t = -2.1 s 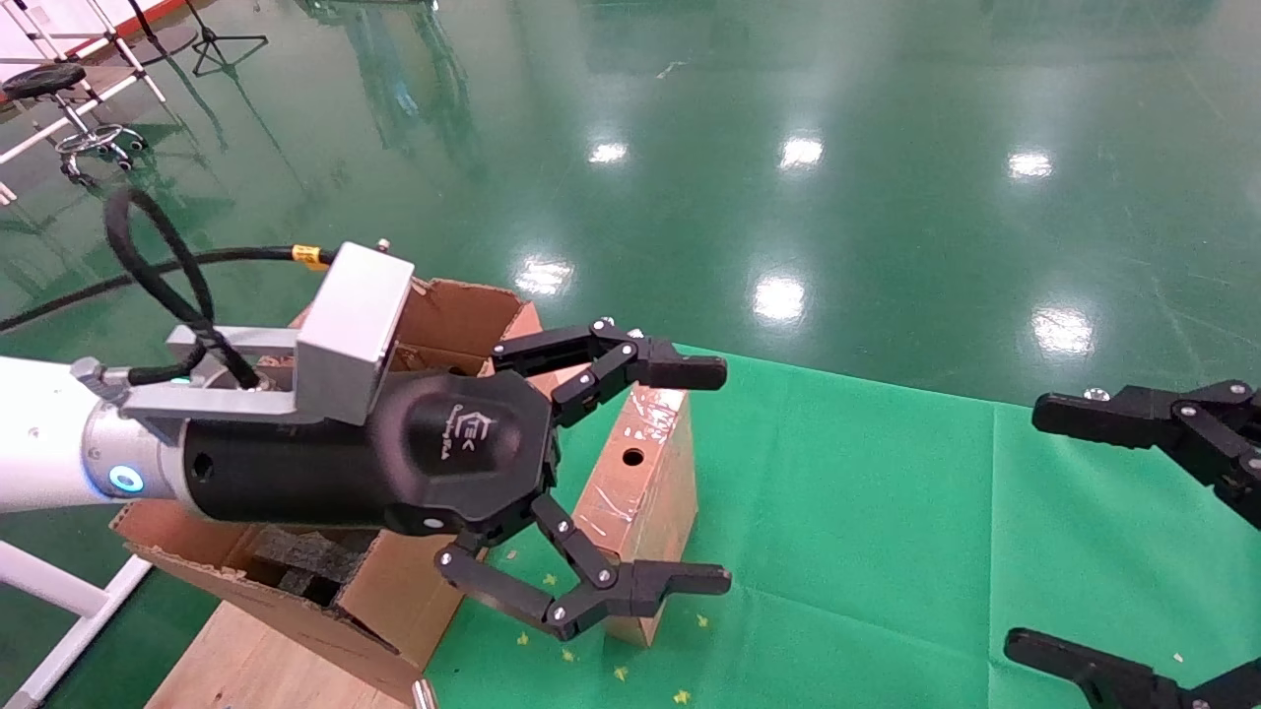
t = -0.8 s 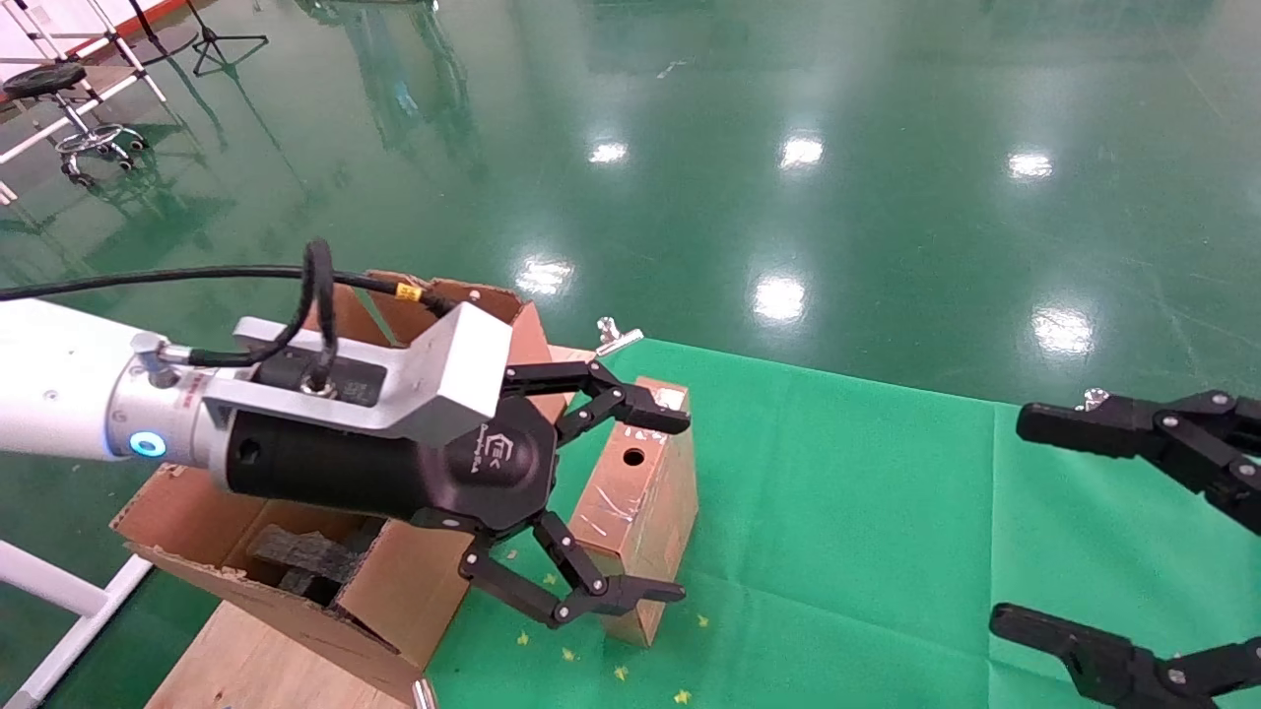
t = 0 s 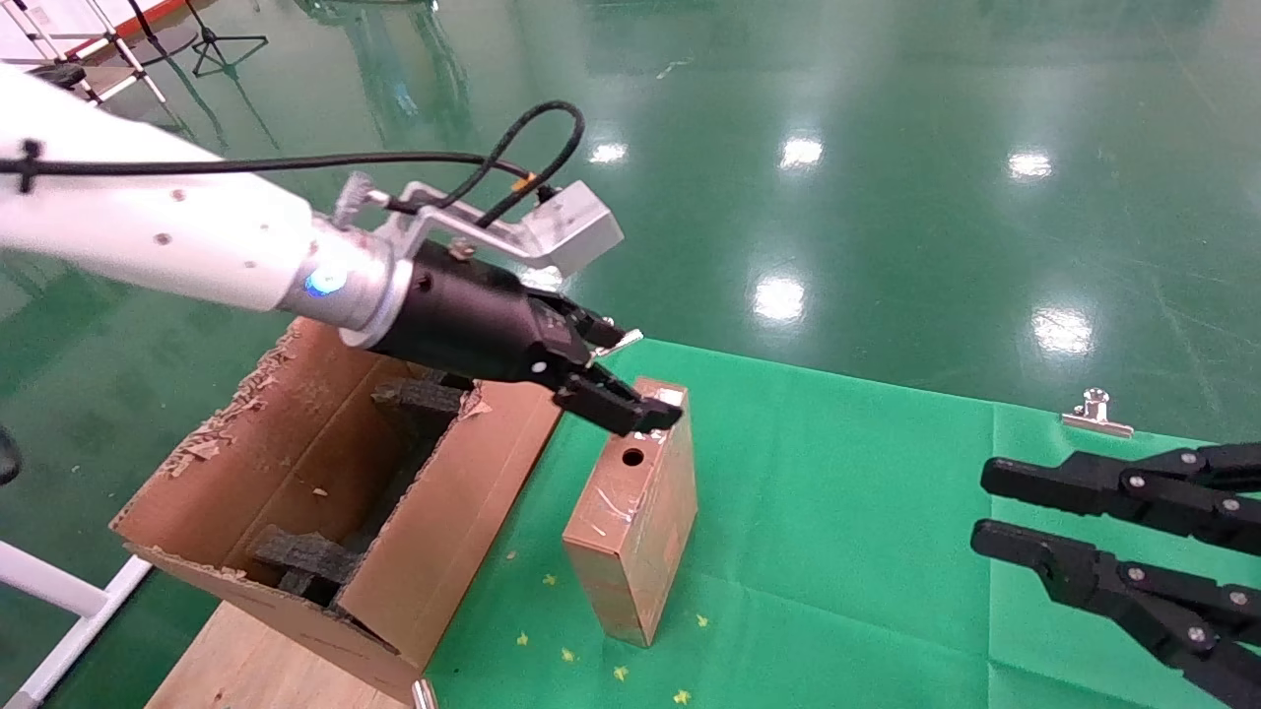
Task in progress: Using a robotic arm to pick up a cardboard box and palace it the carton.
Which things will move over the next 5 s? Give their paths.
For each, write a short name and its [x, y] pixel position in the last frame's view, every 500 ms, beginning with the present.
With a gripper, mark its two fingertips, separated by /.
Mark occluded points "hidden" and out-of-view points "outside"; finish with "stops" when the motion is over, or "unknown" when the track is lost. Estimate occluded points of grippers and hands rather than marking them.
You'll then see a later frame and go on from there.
small brown cardboard box: [634, 510] [634, 510] [634, 510] [634, 510] [634, 510] [631, 503] [527, 362] [375, 234] [301, 353] [282, 414] [290, 437]
robot's left gripper: [674, 443]/[639, 371] [677, 460]/[624, 407] [679, 503]/[628, 445] [676, 509]/[628, 448] [676, 508]/[631, 451] [671, 490]/[640, 453] [585, 307]/[566, 293] [363, 221]/[343, 209] [306, 338]/[288, 330] [281, 368]/[264, 359] [302, 402]/[286, 394]
robot's right gripper: [1170, 614]/[1177, 532] [1165, 579]/[1167, 560] [1165, 575]/[1166, 564] [1165, 575]/[1166, 563] [1167, 597]/[1171, 544] [1187, 652]/[1196, 508] [1222, 706]/[1231, 484] outside/[1240, 480] stops

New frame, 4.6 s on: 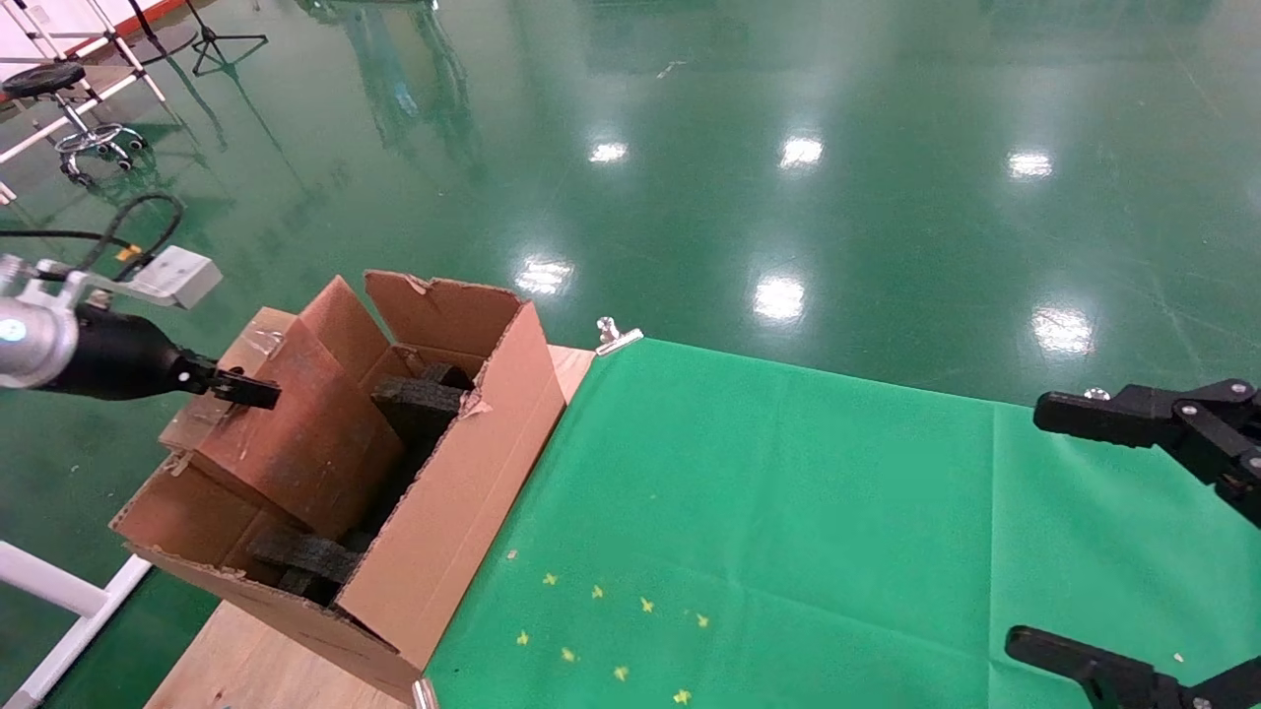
small brown cardboard box: [282, 425] [293, 442] [305, 458] [333, 475] [366, 493] [372, 496] [372, 496] [372, 496] [372, 496] hidden hidden
robot's left gripper: [283, 377]/[266, 368] [305, 414]/[289, 407] [308, 443]/[292, 436] [311, 442]/[286, 432] [361, 367]/[321, 347] [393, 325]/[345, 296] [480, 327]/[439, 290] [577, 344]/[545, 291] [654, 391]/[631, 309] [710, 508]/[703, 364] [720, 588]/[723, 402]

